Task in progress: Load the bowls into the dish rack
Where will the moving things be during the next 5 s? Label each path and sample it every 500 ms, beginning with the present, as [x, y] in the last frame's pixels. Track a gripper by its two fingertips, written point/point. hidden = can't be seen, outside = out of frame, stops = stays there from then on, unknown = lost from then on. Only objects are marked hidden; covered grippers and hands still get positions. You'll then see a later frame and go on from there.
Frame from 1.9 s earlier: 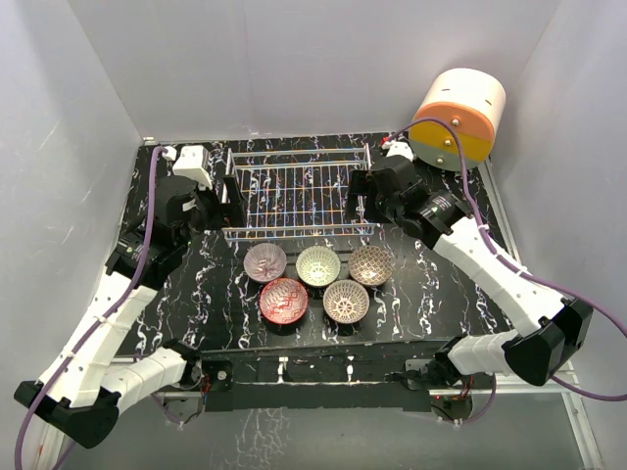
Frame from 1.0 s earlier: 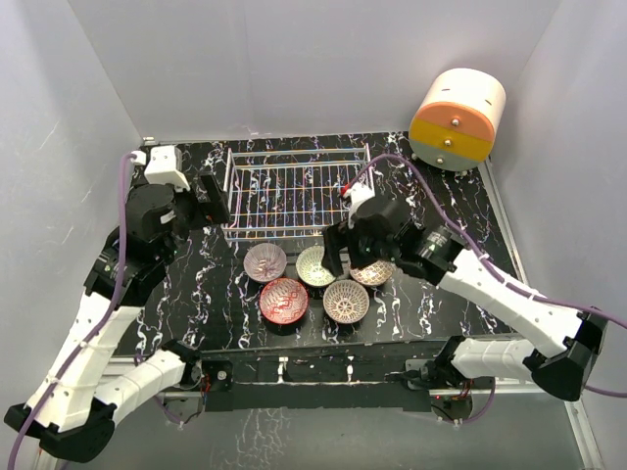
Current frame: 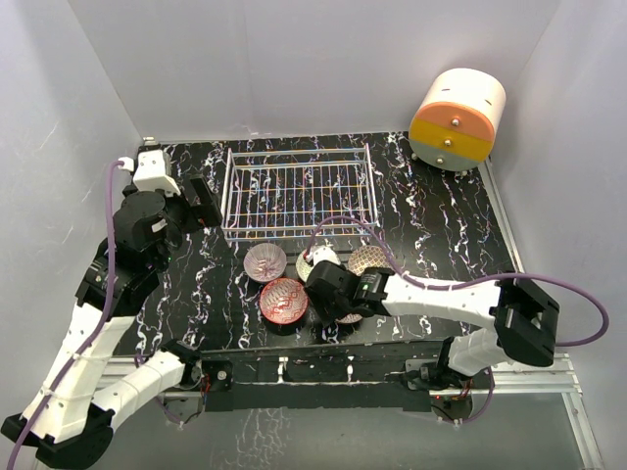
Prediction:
white patterned bowl: [346, 302] hidden hidden hidden [310, 214] [263, 186] [250, 164] [247, 171] [245, 176] stops
robot's left gripper: [174, 200]/[215, 194] [174, 200]/[214, 194] [170, 201]/[211, 195] [168, 203]/[208, 196] [159, 199]/[201, 193] [154, 201]/[195, 196] [153, 204]/[193, 200] [150, 206]/[192, 203] stops
robot's right gripper: [323, 315]/[340, 304] [326, 318]/[339, 309] [334, 311]/[336, 310] [316, 315]/[318, 313] [297, 207]/[299, 206] [252, 181]/[253, 181] [242, 153]/[243, 153] [241, 162]/[242, 162] stops

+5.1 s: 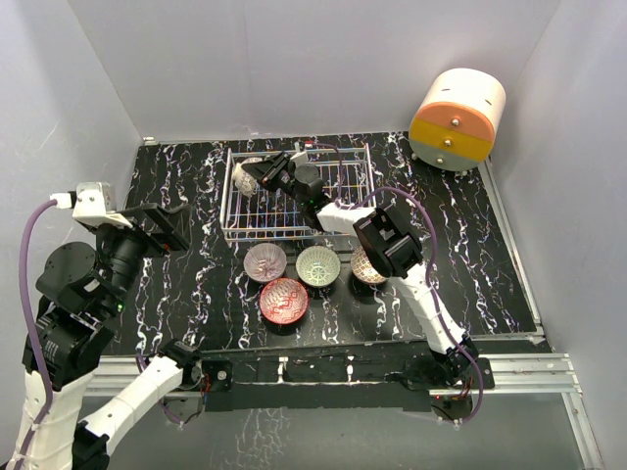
white patterned bowl: [247, 176] [246, 187] [244, 181] [248, 185] [253, 189] [263, 195] [271, 200] [276, 200] stops
robot's right gripper: [243, 165]/[244, 166] [245, 168]/[246, 170] [249, 168]/[250, 169] [260, 170]/[260, 172] [272, 168]/[272, 171] [277, 176]/[279, 181] [284, 182]/[288, 189] [284, 170]/[298, 181] [273, 173]/[301, 177] [273, 175]/[303, 169] [273, 197]/[300, 185]

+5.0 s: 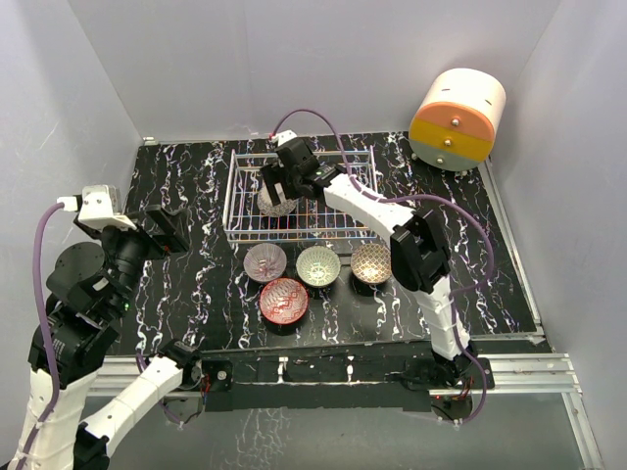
white patterned bowl: [276, 200] [276, 200] [277, 200] [277, 199] [276, 198] [272, 194] [263, 190] [258, 185] stops
robot's left gripper: [141, 213]/[184, 209] [135, 216]/[178, 211] [130, 219]/[174, 213] [128, 222]/[172, 215] [127, 222]/[170, 216] [124, 223]/[168, 217] [124, 223]/[168, 217] [120, 225]/[164, 218] [119, 227]/[163, 219] [118, 228]/[162, 221] [125, 221]/[169, 214]
robot's right gripper: [274, 196]/[301, 184] [270, 202]/[295, 191] [267, 192]/[287, 184] [266, 191]/[284, 184] [268, 189]/[281, 183] [265, 185]/[278, 180] [256, 180]/[270, 175] [251, 175]/[265, 170] [248, 173]/[266, 168] [242, 173]/[270, 165] [270, 170]/[303, 161]

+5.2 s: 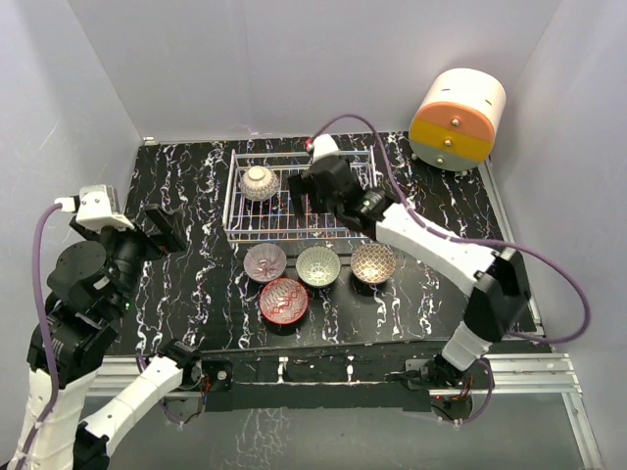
brown patterned bowl: [373, 263] [373, 263] [373, 263] [376, 264] [383, 268] [378, 256] [343, 212] [301, 172] [284, 173] stops
robot's left gripper: [136, 216]/[179, 210] [168, 203]/[208, 200] [164, 206]/[205, 203] [165, 207]/[205, 203] [166, 207]/[207, 204] [165, 207]/[206, 204] [162, 209]/[202, 205] [158, 208]/[198, 205] [154, 211]/[195, 207] [151, 212]/[193, 208] [147, 213]/[189, 209]
robot's right gripper: [295, 203]/[328, 192] [347, 266]/[381, 256] [349, 277]/[376, 267] [355, 277]/[371, 272] [364, 274]/[366, 274] [360, 273]/[361, 272] [331, 212]/[332, 212] [291, 167]/[291, 167] [281, 159]/[281, 159] [280, 162]/[280, 163] [282, 164]/[282, 164]

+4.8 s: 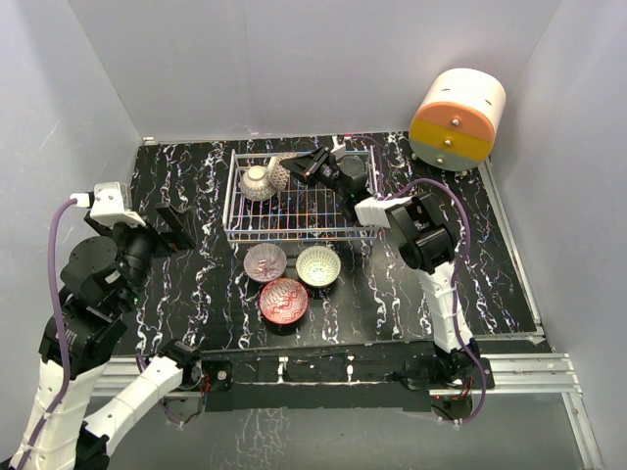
brown patterned bowl: [281, 171] [284, 178] [287, 181] [292, 190] [297, 195] [302, 198] [306, 200] [306, 200] [306, 200] [306, 200] [301, 193]
robot's right gripper: [280, 162]/[280, 162] [284, 167]/[284, 167] [289, 170]/[289, 172] [297, 169]/[303, 180] [303, 175]/[312, 188] [306, 172]/[324, 189] [294, 149]/[323, 155] [288, 185]/[319, 177] [291, 191]/[320, 181] [290, 196]/[317, 186] [292, 191]/[310, 185]

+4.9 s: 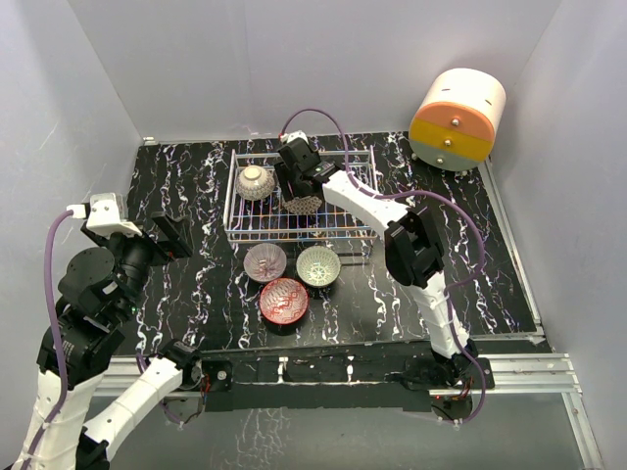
brown patterned bowl: [303, 197] [297, 184] stops
purple striped bowl: [265, 262] [265, 262] [265, 262] [265, 262] [265, 262] [265, 262] hidden hidden hidden [267, 257] [271, 224]
robot's left gripper: [145, 221]/[187, 216] [145, 221]/[187, 216] [145, 221]/[187, 216] [148, 219]/[190, 214] [155, 213]/[196, 209] [155, 216]/[196, 211] [114, 227]/[156, 214] [109, 231]/[151, 217] stops
robot's right gripper: [291, 192]/[311, 185] [298, 189]/[310, 185] [295, 188]/[317, 181] [286, 217]/[318, 201] [310, 277]/[334, 258] [298, 279]/[318, 263] [255, 280]/[274, 262] [246, 285]/[259, 270] [252, 271]/[254, 269] [242, 275]/[243, 273] [258, 214]/[259, 213]

